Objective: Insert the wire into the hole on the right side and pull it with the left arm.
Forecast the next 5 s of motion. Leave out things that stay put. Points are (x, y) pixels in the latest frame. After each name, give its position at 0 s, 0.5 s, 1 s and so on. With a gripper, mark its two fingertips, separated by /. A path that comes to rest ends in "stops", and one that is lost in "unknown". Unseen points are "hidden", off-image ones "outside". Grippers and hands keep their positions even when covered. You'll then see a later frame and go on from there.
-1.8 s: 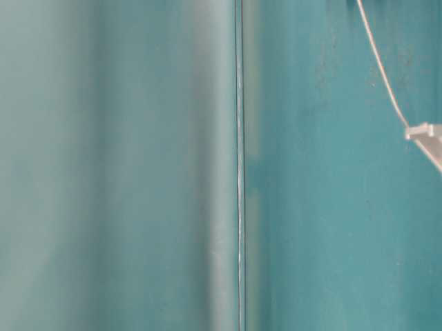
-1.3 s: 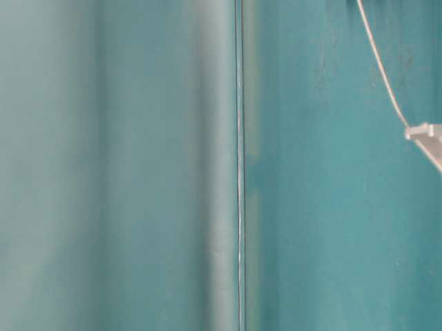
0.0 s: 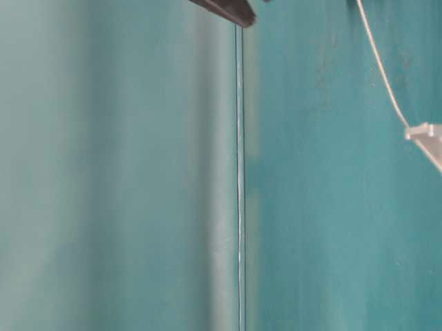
white wire: (381, 66) (381, 66) (381, 66) (381, 66) (379, 77) (359, 81) (310, 73) (278, 55) (286, 21) (314, 6) (359, 18)
right gripper: (250, 23)/(268, 0) (284, 46)/(309, 24) (317, 68)/(351, 49) (351, 90)/(392, 73) (367, 91)/(387, 81) (357, 86)/(364, 80) (305, 71)/(312, 65) (268, 40)/(274, 36) (260, 0)/(267, 0) outside outside
left gripper: outside outside outside outside outside outside outside outside outside (362, 289)/(415, 321) (373, 265)/(425, 296)

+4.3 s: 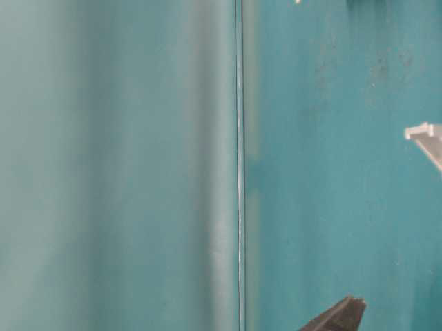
white wire: (298, 1) (342, 14) (386, 26) (430, 38) (435, 45) (437, 63) (441, 76) (440, 79) (437, 83) hidden hidden
right gripper: outside outside outside outside outside (434, 27)/(441, 25) (439, 33)/(441, 31) (437, 37)/(441, 35) (433, 47)/(441, 44) (439, 72)/(441, 70) (441, 94)/(441, 92)
left gripper: (357, 299)/(411, 330) (369, 274)/(421, 306) (381, 250)/(432, 281) (393, 226)/(441, 255) stops

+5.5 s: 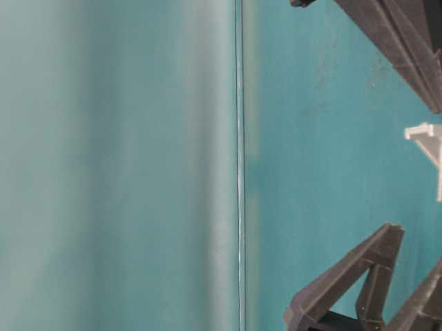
white wire: (441, 162) (440, 162) (439, 162) (438, 162) (438, 162) (440, 165) (441, 165) (439, 165) (412, 196) (403, 221) (401, 232)
right gripper: (440, 112)/(441, 110) (438, 127)/(441, 125) (438, 127)/(441, 125) (438, 127)/(441, 125) (438, 127)/(441, 125) (438, 127)/(441, 125) (440, 127)/(441, 125) (439, 124)/(441, 117) (429, 119)/(441, 108) (428, 116)/(441, 105) (428, 115)/(441, 103)
left gripper: (396, 225)/(441, 254) (408, 210)/(441, 237) (410, 202)/(441, 228) (422, 201)/(441, 214) (437, 202)/(441, 199) (441, 206)/(441, 204) (441, 207)/(441, 205) (441, 208)/(441, 206) (416, 250)/(428, 253) outside outside

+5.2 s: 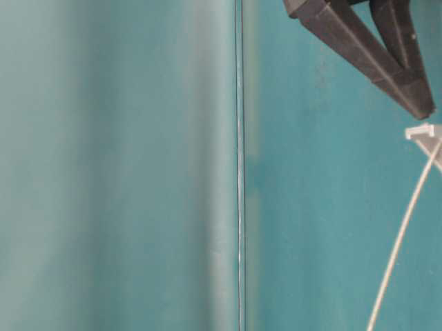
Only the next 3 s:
right gripper: (428, 115)/(441, 103) (428, 115)/(441, 103) (412, 108)/(441, 94) (377, 94)/(432, 78) (353, 90)/(408, 73) (329, 86)/(384, 69) (314, 83)/(369, 66)

